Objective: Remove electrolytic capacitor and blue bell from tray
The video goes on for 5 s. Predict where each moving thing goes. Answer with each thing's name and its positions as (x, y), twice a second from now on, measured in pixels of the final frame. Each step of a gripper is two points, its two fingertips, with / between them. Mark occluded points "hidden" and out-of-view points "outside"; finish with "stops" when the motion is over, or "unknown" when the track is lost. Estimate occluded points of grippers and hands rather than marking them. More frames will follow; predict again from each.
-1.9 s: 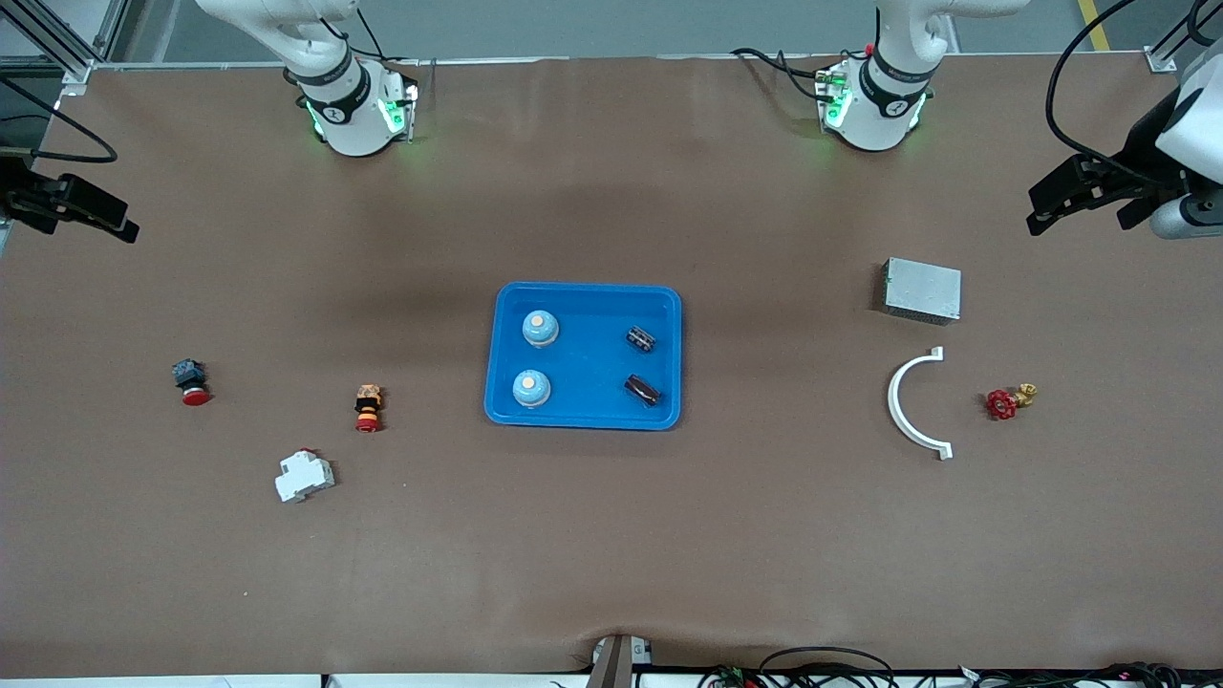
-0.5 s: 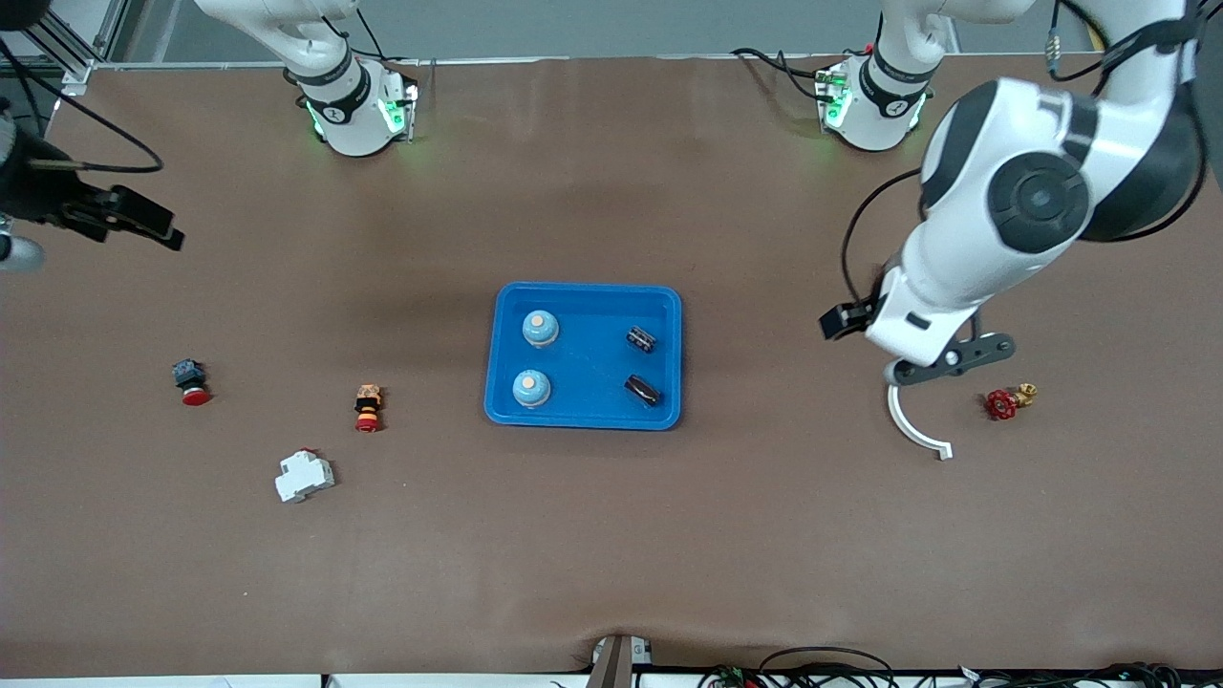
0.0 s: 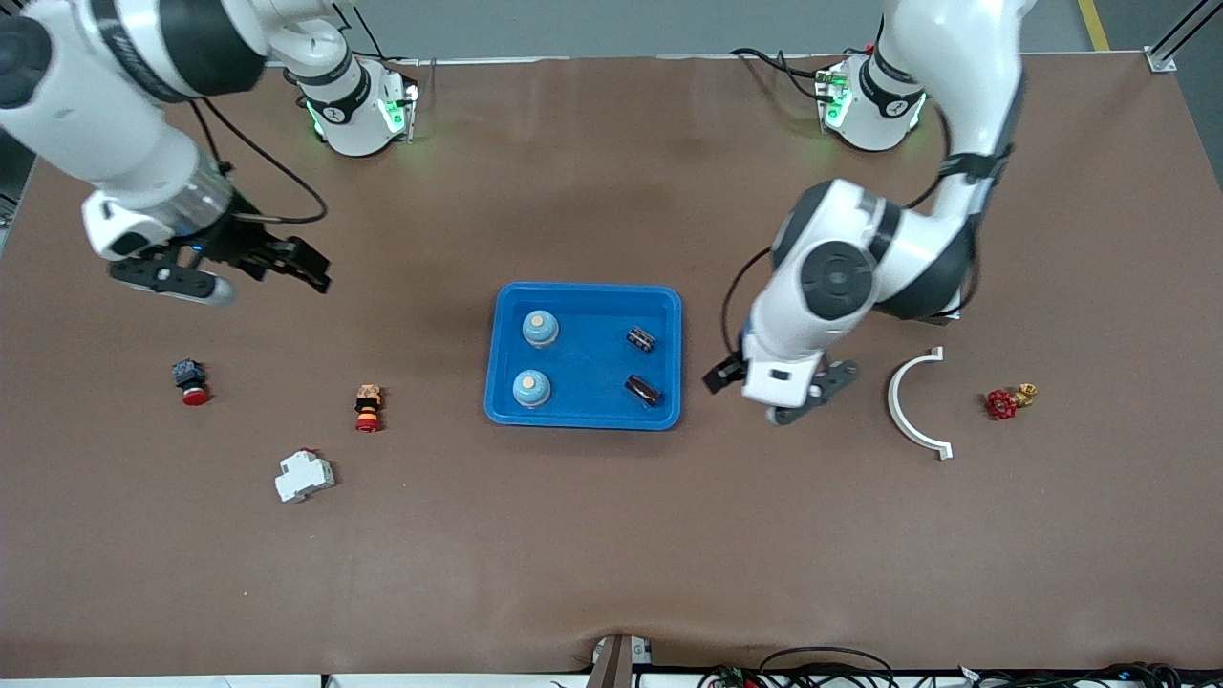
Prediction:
blue bell: (531, 388) (531, 388) (531, 388) (531, 388) (531, 388) (531, 388) (531, 388) (531, 388) (531, 388) (492, 393) (380, 410)
robot's left gripper: (721, 382)/(769, 351) (647, 375)/(678, 346) (632, 359)/(655, 333) (636, 353)/(646, 338) (685, 373)/(694, 356) (784, 394)/(791, 376) (843, 403)/(852, 387) (861, 412)/(873, 398) (852, 418)/(865, 405) (835, 420)/(868, 388) (763, 421)/(793, 377)
robot's right gripper: (263, 274)/(322, 286) (402, 310)/(453, 325) (475, 338)/(522, 355) (499, 346)/(543, 366) (518, 360)/(561, 380) (521, 366)/(564, 386) (517, 375)/(562, 394) (515, 384)/(554, 399) (520, 383)/(550, 394) (493, 370)/(529, 381) (342, 413)/(383, 408)

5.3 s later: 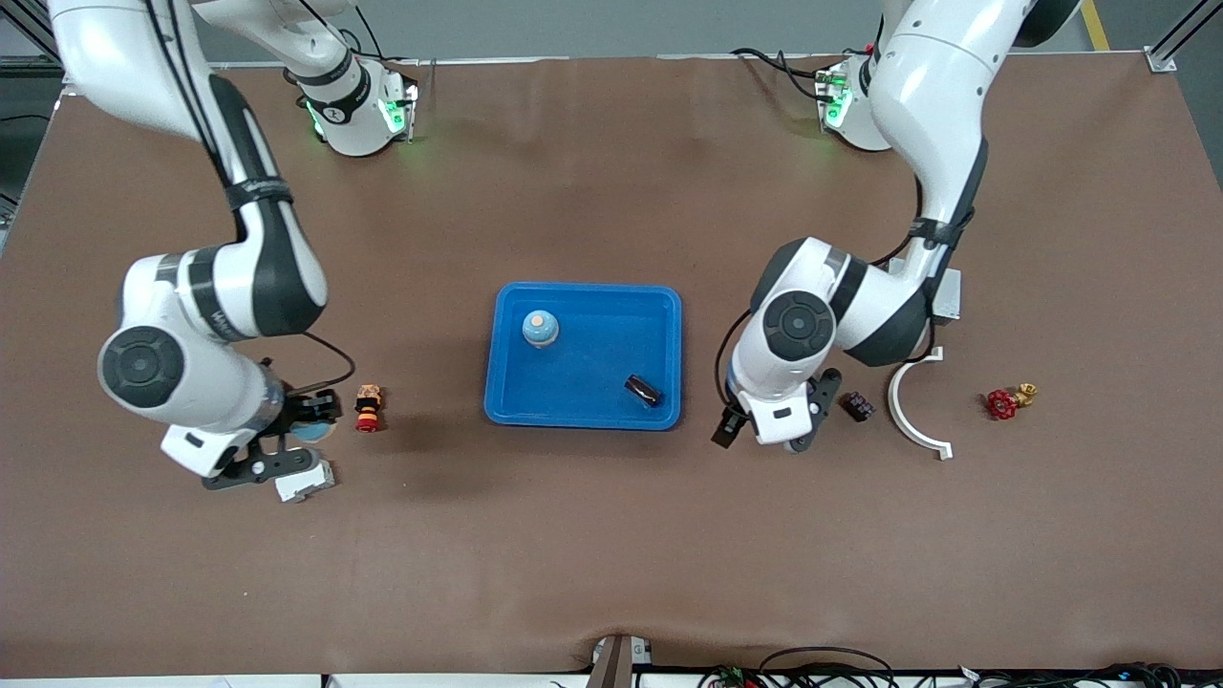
blue bell: (311, 422) (291, 411) (272, 399) (275, 396) stops
robot's left gripper: (722, 433)/(747, 386) (667, 437)/(688, 391) (637, 423)/(657, 382) (633, 409)/(650, 380) (637, 397)/(645, 384) (686, 423)/(693, 407) (812, 428)/(820, 411) (900, 420)/(911, 405) (923, 414)/(934, 400) (881, 414)/(893, 401) (876, 413)/(888, 401)
robot's right gripper: (287, 428)/(327, 419) (253, 426)/(288, 414) (249, 403)/(283, 393) (253, 398)/(286, 389) (258, 397)/(291, 389) (257, 399)/(290, 391) (260, 398)/(293, 390) (263, 398)/(295, 391) (240, 389)/(290, 379) (342, 333)/(397, 340) (467, 308)/(518, 320)

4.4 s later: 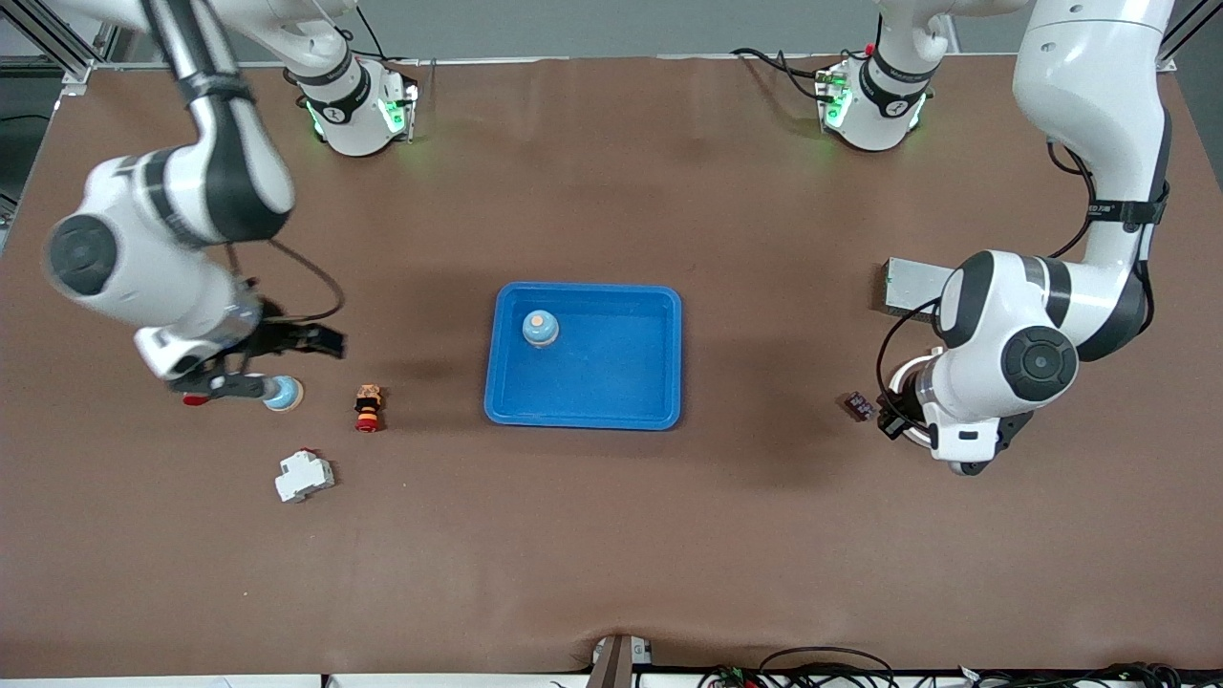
blue bell: (541, 327) (541, 327) (541, 327) (541, 327) (541, 327) (541, 327) hidden (367, 399) (255, 426) (214, 440) (210, 451)
robot's left gripper: (887, 415)/(899, 402) (877, 414)/(890, 401) (873, 415)/(885, 403) (867, 419)/(879, 407) (874, 413)/(886, 402) (911, 410)/(924, 399) (928, 403)/(941, 393) (937, 397)/(951, 387) (943, 399)/(957, 388) (938, 418)/(976, 388) (978, 428)/(1028, 400)
robot's right gripper: (283, 350)/(339, 353) (448, 310)/(499, 321) (490, 315)/(538, 328) (519, 313)/(564, 327) (520, 316)/(565, 329) (529, 324)/(559, 333) (508, 324)/(540, 334) (353, 390)/(394, 389) (224, 428)/(263, 416) (191, 444)/(226, 430) (190, 456)/(223, 441)

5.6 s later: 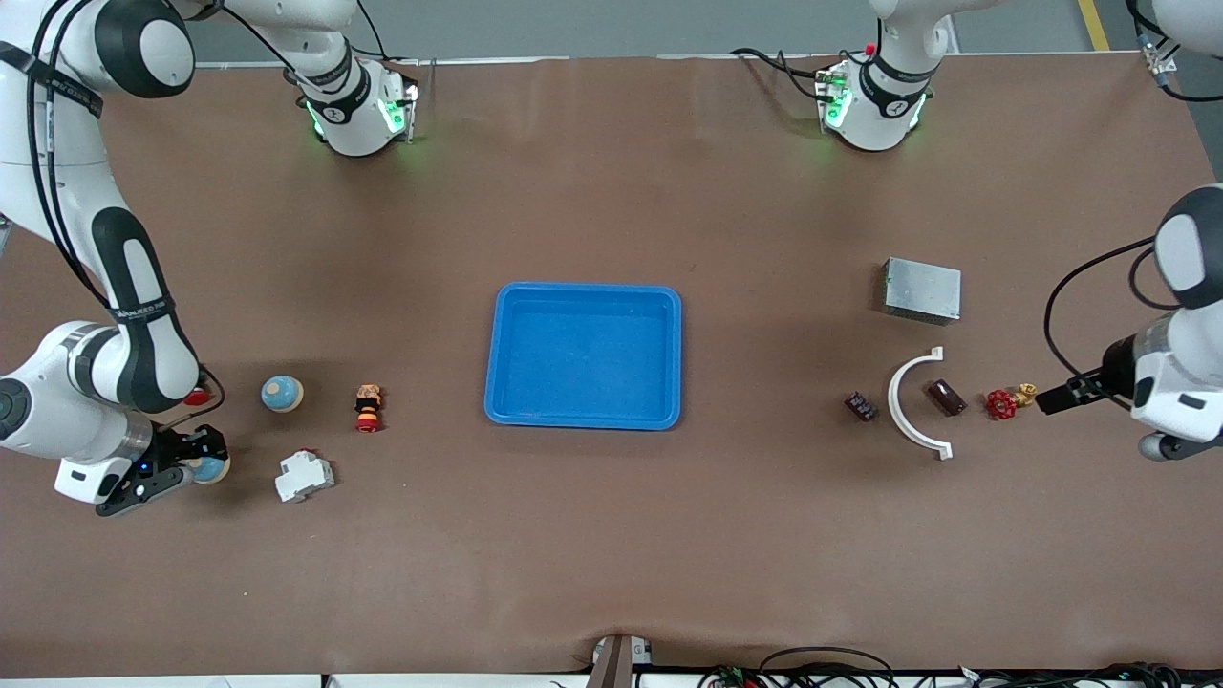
robot's left gripper: (1042, 405)/(1101, 381) (1111, 358)/(1184, 336) (1120, 295)/(1201, 281) (1090, 243)/(1175, 234) (1088, 236)/(1173, 227) (1092, 221)/(1177, 212) (1058, 219)/(1141, 216) (1050, 218)/(1133, 216) (1042, 218)/(1125, 216) (1025, 216)/(1109, 217) (1013, 218)/(1097, 219)
robot's right gripper: (189, 471)/(222, 455) (182, 477)/(231, 456) (140, 469)/(194, 451) (108, 422)/(171, 420) (128, 362)/(194, 364) (104, 281)/(174, 283) (90, 251)/(163, 253) (111, 241)/(185, 240) (106, 235)/(180, 235) (100, 234)/(174, 234) (95, 234)/(169, 235)

